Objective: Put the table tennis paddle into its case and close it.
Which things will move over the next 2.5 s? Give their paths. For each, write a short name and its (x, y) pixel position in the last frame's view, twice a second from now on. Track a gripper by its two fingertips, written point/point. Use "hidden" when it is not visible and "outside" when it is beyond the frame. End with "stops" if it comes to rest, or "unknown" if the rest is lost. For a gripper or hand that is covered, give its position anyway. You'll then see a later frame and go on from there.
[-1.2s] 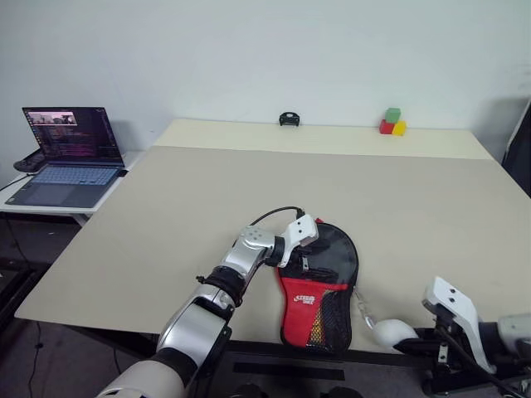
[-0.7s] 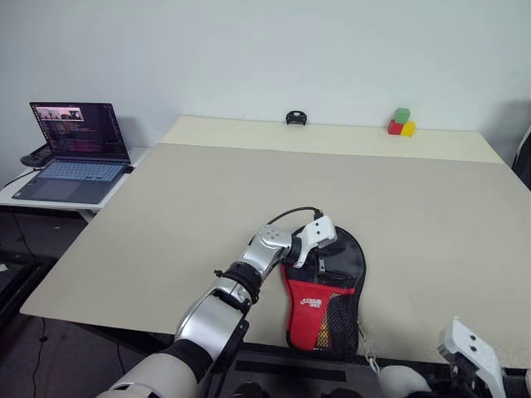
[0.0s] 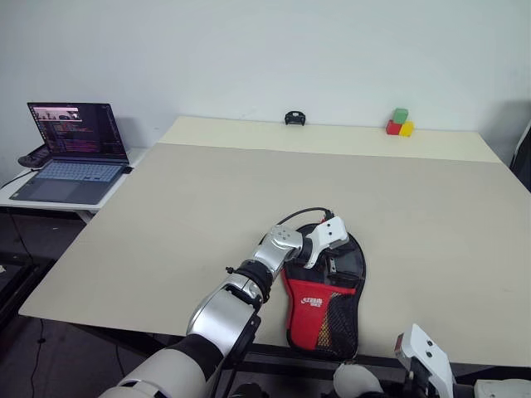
white pom-pom zipper pull: (357, 383) (370, 376) (354, 379) (335, 384) stops
left gripper: (354, 249)/(361, 278) (354, 249)/(361, 278) (350, 249)/(359, 278) (331, 244)/(343, 272) (290, 230)/(306, 257) (257, 213)/(278, 240)
right gripper: (359, 381)/(354, 396) (374, 364)/(368, 390) (390, 327)/(381, 364) (397, 288)/(386, 328) (403, 244)/(388, 274) (407, 205)/(390, 227)

